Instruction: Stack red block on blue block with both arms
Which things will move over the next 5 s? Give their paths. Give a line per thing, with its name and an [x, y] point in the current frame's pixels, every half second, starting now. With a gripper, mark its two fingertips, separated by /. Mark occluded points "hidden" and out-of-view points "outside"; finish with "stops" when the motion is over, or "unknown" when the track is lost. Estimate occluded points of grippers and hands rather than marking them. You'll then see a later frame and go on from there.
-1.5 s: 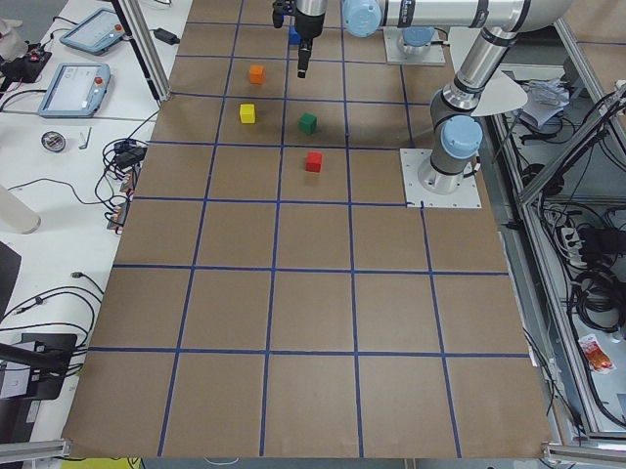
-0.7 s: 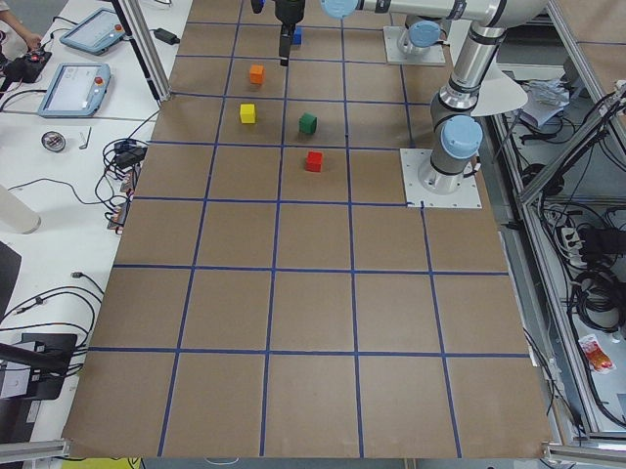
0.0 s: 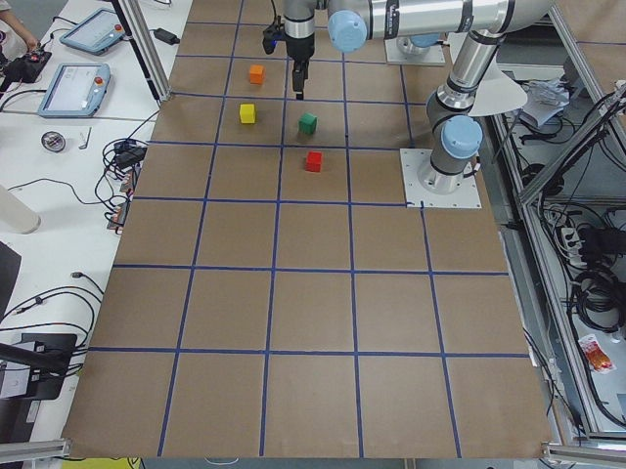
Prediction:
red block: [314, 161] [314, 161] [314, 161] [314, 161] [312, 157] [295, 124] [282, 96] [284, 90] [285, 90] [284, 93] [284, 95]
robot's left gripper: [300, 100]/[304, 81] [303, 140]/[307, 121] [308, 161]/[313, 143] [310, 168]/[315, 151] [308, 165]/[312, 155] [290, 140]/[292, 129] [281, 100]/[283, 90] [284, 90]/[286, 80] [284, 97]/[286, 88] [283, 100]/[285, 88] [275, 86]/[278, 70]

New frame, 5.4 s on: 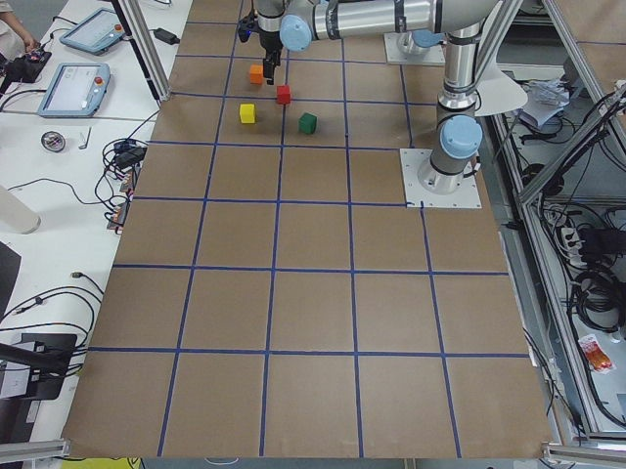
red block: [284, 95] [284, 95] [284, 95] [284, 95] [284, 95] [282, 88] [279, 81] [277, 74] hidden hidden hidden
robot's left gripper: [272, 84]/[278, 67] [280, 75]/[286, 57] [285, 71]/[289, 52] [289, 71]/[292, 53] stops
robot's right gripper: [304, 9]/outside [290, 34]/[289, 21] [278, 56]/[277, 42] [279, 79]/[279, 65] [285, 93]/[286, 80] [288, 101]/[289, 88] [288, 99]/[288, 91] [282, 76]/[283, 68] [277, 28]/[280, 20] [283, 15]/[284, 7] [289, 16]/[290, 9]

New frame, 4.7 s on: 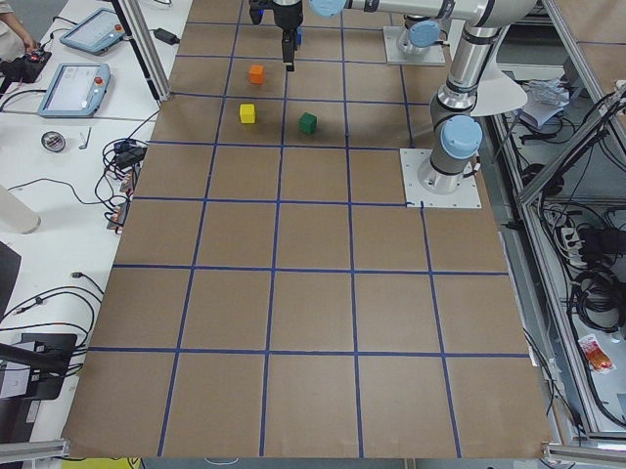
robot's right gripper: [286, 14]/[288, 7] [291, 18]/[291, 11] [295, 24]/[295, 16] [297, 26]/[297, 19] [299, 28]/[299, 21] [299, 28]/[299, 21] [300, 29]/[299, 21] [300, 28]/[299, 16] [300, 5]/outside outside outside

